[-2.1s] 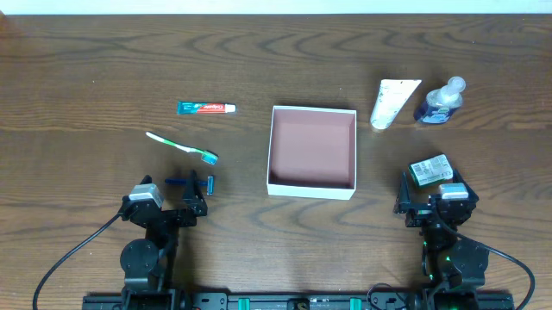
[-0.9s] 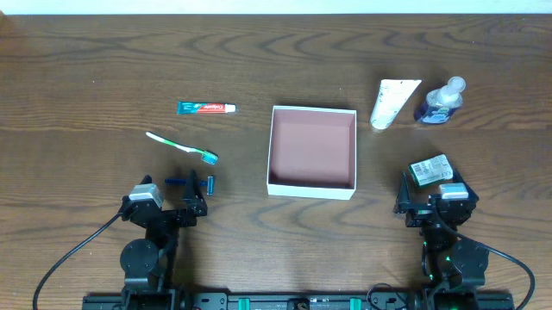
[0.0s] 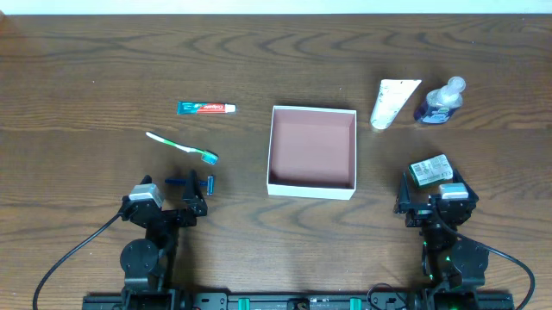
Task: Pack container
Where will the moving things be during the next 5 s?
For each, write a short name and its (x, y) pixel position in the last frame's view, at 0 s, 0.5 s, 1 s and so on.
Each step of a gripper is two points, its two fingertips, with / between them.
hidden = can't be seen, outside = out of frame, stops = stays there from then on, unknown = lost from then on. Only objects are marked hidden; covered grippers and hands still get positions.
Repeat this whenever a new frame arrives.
robot's right gripper: (402, 174)/(451, 171) (401, 173)/(448, 172) (395, 175)/(441, 172) (407, 128)/(458, 127) (392, 94)/(436, 97) (390, 69)/(429, 95) (388, 67)/(428, 94) (384, 68)/(421, 95) (363, 74)/(396, 93) (374, 61)/(401, 83) (383, 75)/(401, 90)

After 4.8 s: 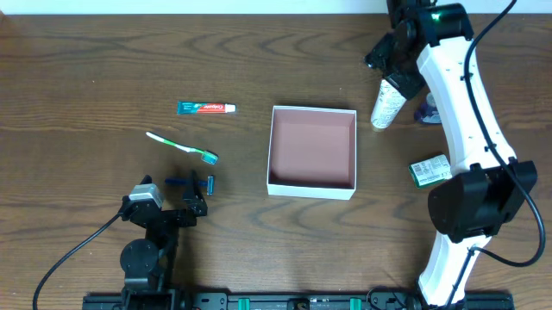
white tube: (392, 102) (394, 95) (396, 88) (398, 81) (396, 59) (321, 102) (291, 115) (287, 111) (285, 112) stops
robot's right gripper: (377, 69)/(402, 90) (392, 80)/(398, 84) (406, 85)/(406, 85) (404, 75)/(404, 75) (404, 67)/(404, 67) (333, 101)/(333, 101) (294, 104)/(294, 104) (290, 100)/(290, 100) (286, 100)/(287, 100) (273, 97)/(291, 96) (349, 55)/(380, 60)

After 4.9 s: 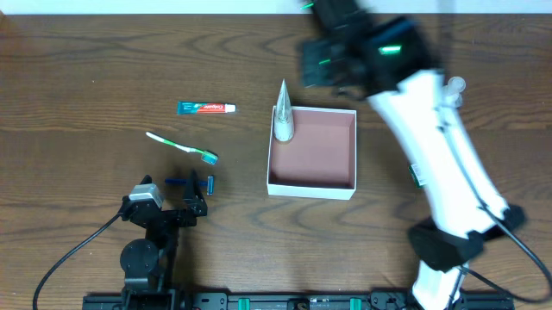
blue pump bottle: (441, 102) (441, 102) (441, 102) (441, 102) (440, 102) (440, 101) (438, 101) (432, 76) (382, 82) (331, 96) (323, 108)
robot's right gripper: (311, 65)/(339, 66) (445, 54)/(481, 72) (450, 76)/(485, 92) (443, 82)/(469, 94) (446, 80)/(463, 88) (443, 87)/(457, 93) (444, 87)/(454, 91) (439, 64)/(451, 67) (367, 68)/(380, 64) (333, 94)/(343, 87) (311, 116)/(318, 108)

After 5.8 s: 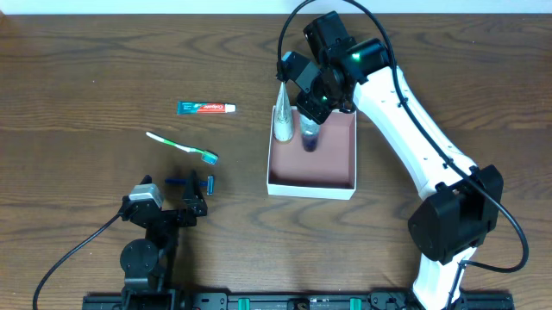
blue pump bottle: (310, 126) (312, 124) (308, 125) (307, 130) (307, 136) (308, 140) (308, 140) (306, 135) (303, 121) (302, 117) (301, 116)
white box with pink interior: (312, 152) (312, 152) (312, 152) (313, 151) (313, 150) (314, 150) (314, 150) (313, 149) (311, 146) (311, 143) (312, 139)
robot's right gripper: (301, 111)/(307, 103) (296, 104)/(301, 98) (291, 102)/(296, 96) (284, 109)/(300, 89) (287, 96)/(302, 80) (331, 127)/(331, 127) (323, 162)/(323, 162) (315, 154)/(315, 154) (312, 140)/(312, 140) (307, 129)/(307, 129) (306, 142)/(313, 137)

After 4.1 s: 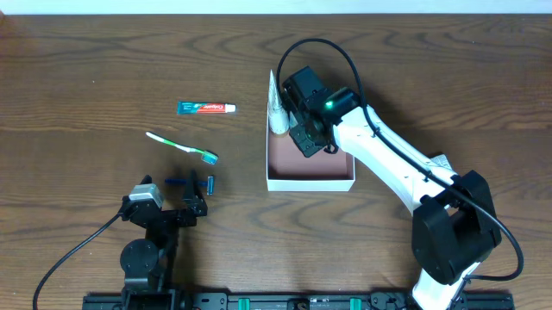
robot's right gripper: (311, 137)/(311, 137) (305, 129)/(306, 128) (305, 142)/(317, 133) (313, 132)/(320, 128) (338, 114)/(340, 113) (336, 109)/(338, 109) (327, 114)/(328, 115) (319, 113)/(320, 113) (309, 117)/(310, 118) (309, 120)/(317, 121) (321, 122)/(342, 124)

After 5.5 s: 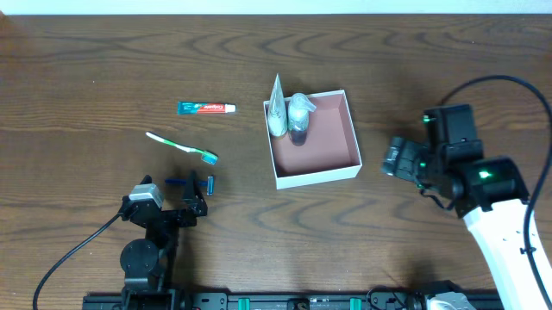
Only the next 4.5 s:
green and white soap box: hidden (431, 171) (431, 171) (429, 169) (424, 164) (417, 158) (398, 142) (370, 129) (343, 115) (331, 117)
robot's right gripper: (387, 154)/(428, 168) (430, 151)/(464, 185) (420, 155)/(445, 188) (414, 155)/(437, 186) (417, 155)/(433, 169) (408, 153)/(426, 161) (396, 123)/(414, 129) (344, 103)/(362, 101) (324, 111)/(342, 109) (319, 120)/(335, 119)

